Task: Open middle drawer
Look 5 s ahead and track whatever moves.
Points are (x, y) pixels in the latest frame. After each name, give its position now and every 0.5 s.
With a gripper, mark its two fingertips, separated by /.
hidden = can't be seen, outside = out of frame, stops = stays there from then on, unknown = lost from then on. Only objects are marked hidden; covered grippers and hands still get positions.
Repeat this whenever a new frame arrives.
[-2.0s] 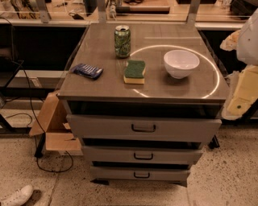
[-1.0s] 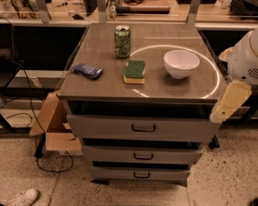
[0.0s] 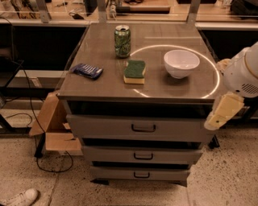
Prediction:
robot gripper: (217, 66)/(207, 127) (213, 92)/(209, 156) (208, 115)/(207, 179) (205, 118)/(205, 185) (195, 135)/(197, 199) (183, 150)/(184, 204) (170, 154)/(168, 204) (170, 156)/(167, 204) (166, 154)/(160, 204) (160, 152)/(151, 204) (152, 152)/(142, 200)

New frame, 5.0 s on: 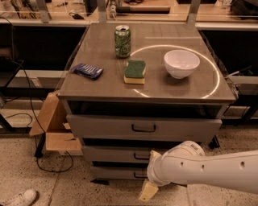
gray drawer with black handle: (142, 151) (142, 151) (142, 151) (142, 151) (142, 151) (142, 151) (142, 151) (142, 152) (142, 154) (141, 156) (141, 157)
robot gripper: (152, 152)/(142, 200) (153, 150)/(142, 197) (155, 150)/(142, 194) (156, 148)/(142, 190) (154, 145)/(141, 184) (153, 143)/(139, 181) (151, 144)/(138, 181) (151, 147)/(138, 185) (152, 149)/(140, 188) (153, 151)/(142, 192) (157, 156)/(145, 200)

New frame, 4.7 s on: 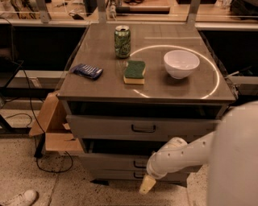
gray drawer with black handle: (141, 157) (141, 158) (141, 158) (141, 158) (141, 158) (141, 158) (141, 159) (141, 164) (141, 165) stops
robot gripper: (154, 152)/(142, 193) (159, 158)/(146, 203) (161, 159)/(148, 204) (160, 157)/(146, 202) (153, 153)/(141, 196) (151, 155)/(139, 195) (151, 157)/(140, 198) (158, 166)/(148, 204) (171, 176)/(163, 204) (177, 177)/(170, 204) (173, 168)/(164, 204)

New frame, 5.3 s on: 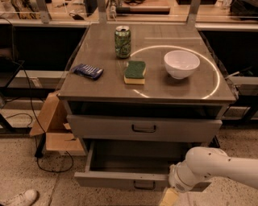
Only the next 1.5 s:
gray drawer with black handle: (141, 166) (141, 166) (141, 167) (141, 171)
robot gripper: (172, 166)/(162, 204) (171, 169)/(163, 204) (171, 172)/(166, 204) (184, 182)/(182, 204)

